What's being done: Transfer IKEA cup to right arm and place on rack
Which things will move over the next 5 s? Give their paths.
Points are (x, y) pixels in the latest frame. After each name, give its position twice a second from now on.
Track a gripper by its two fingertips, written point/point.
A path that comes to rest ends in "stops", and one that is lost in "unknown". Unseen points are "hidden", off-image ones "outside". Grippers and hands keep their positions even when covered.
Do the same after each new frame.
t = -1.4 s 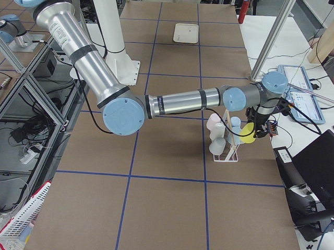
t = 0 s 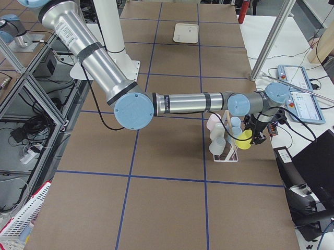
yellow cup: (244, 139) (242, 141) (240, 142) (240, 145) stops
robot's right gripper: (245, 132)/(251, 143) (242, 134)/(248, 144) (239, 135)/(245, 145) (238, 134)/(245, 146) (243, 128)/(252, 143) (244, 124)/(252, 140) (215, 131)/(222, 148) (198, 134)/(203, 152) (195, 137)/(200, 154) (198, 135)/(203, 152) (198, 137)/(203, 154)

